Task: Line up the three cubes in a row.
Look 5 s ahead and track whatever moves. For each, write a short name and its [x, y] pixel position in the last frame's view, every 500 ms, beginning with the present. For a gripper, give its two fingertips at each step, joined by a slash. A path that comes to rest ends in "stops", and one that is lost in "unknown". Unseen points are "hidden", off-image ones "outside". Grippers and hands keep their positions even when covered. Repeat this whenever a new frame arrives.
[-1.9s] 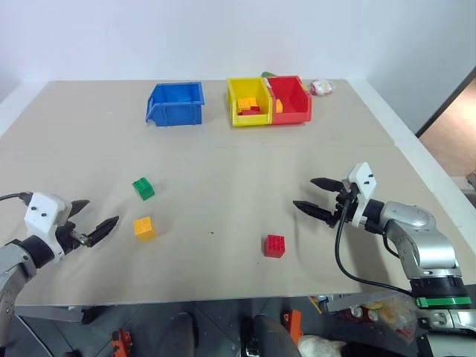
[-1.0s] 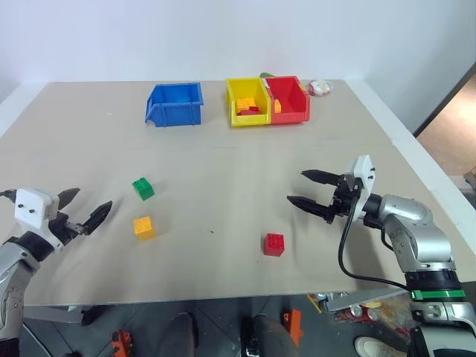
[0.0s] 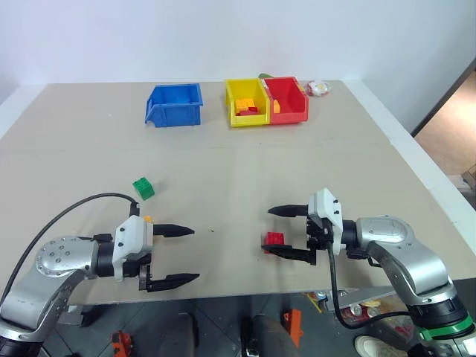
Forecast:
red toy cube: [273, 244] [274, 242] [260, 220] [257, 215] stops
green toy cube: [144, 189] [144, 189] [140, 189] [139, 189] [139, 190] [139, 190] [138, 190] [137, 190] [136, 190] [135, 188] [159, 177]
left gripper: [195, 232]/[200, 275] [197, 230]/[203, 272] [197, 229]/[205, 271] [183, 225]/[194, 264] [176, 217]/[190, 253] [132, 193]/[163, 213] [110, 177]/[141, 191] [120, 170]/[142, 185] [127, 174]/[145, 191] [130, 179]/[144, 193] [159, 169]/[167, 184]
right gripper: [267, 211]/[261, 246] [271, 227]/[266, 251] [260, 208]/[257, 227] [254, 204]/[254, 221] [251, 196]/[253, 220] [245, 178]/[247, 211] [239, 175]/[242, 212] [238, 177]/[240, 212] [235, 168]/[233, 203] [233, 164]/[230, 198] [236, 164]/[233, 198]

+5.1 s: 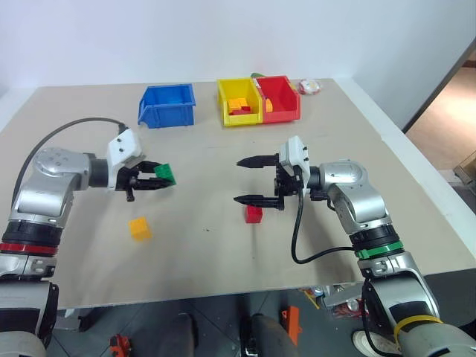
green toy cube: [165, 175] [198, 201] [214, 212] [217, 217] [219, 218] [216, 214] [216, 214] stops
left gripper: [165, 166]/[173, 182] [199, 191]/[204, 209] [216, 202]/[220, 219] [218, 208]/[222, 224] [220, 208]/[224, 225] [217, 205]/[222, 221] [213, 197]/[216, 225] [178, 173]/[194, 198] [127, 175]/[164, 183] [120, 200]/[157, 201] [114, 224]/[151, 218]
right gripper: [237, 164]/[234, 199] [242, 166]/[239, 200] [245, 170]/[241, 203] [246, 171]/[243, 204] [248, 172]/[244, 205] [248, 175]/[246, 209] [248, 176]/[247, 209] [249, 177]/[248, 210] [249, 181]/[249, 214] stops

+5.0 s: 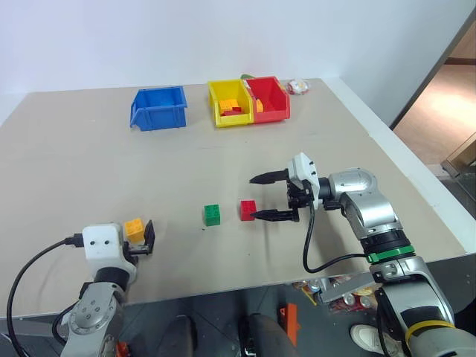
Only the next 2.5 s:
yellow toy cube: [135, 231] [133, 230] [143, 227] [155, 225] [166, 224] [171, 224]
left gripper: [114, 225]/[150, 219] [119, 223]/[146, 220] [136, 218]/[155, 223] [152, 216]/[166, 225] [169, 214]/[176, 228] [176, 213]/[181, 229]

